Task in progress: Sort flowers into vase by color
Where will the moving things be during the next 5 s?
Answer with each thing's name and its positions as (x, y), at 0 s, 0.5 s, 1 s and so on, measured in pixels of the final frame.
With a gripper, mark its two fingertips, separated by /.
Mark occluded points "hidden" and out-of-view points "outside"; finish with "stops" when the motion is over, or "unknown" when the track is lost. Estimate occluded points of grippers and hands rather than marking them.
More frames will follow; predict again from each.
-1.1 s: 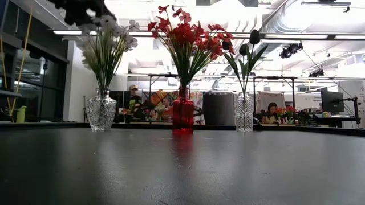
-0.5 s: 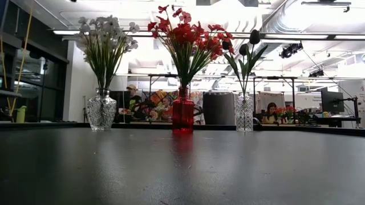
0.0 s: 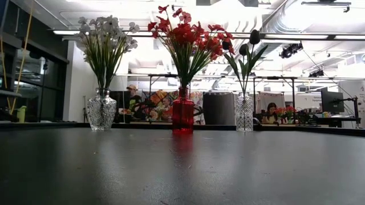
left gripper: outside outside (97, 2)/(79, 0) (98, 36)/(86, 9) (99, 53)/(89, 23) (99, 53)/(88, 24) (95, 55)/(85, 25) (95, 55)/(84, 26) (94, 56)/(83, 26) (95, 55)/(81, 28) (95, 54)/(77, 30)
right gripper: outside outside (263, 13)/(289, 18) (274, 25)/(299, 50) (281, 35)/(299, 58) (282, 53)/(294, 64) (285, 88)/(296, 79) (289, 56)/(301, 62) (291, 38)/(304, 53) (290, 45)/(303, 56) (290, 45)/(303, 56)

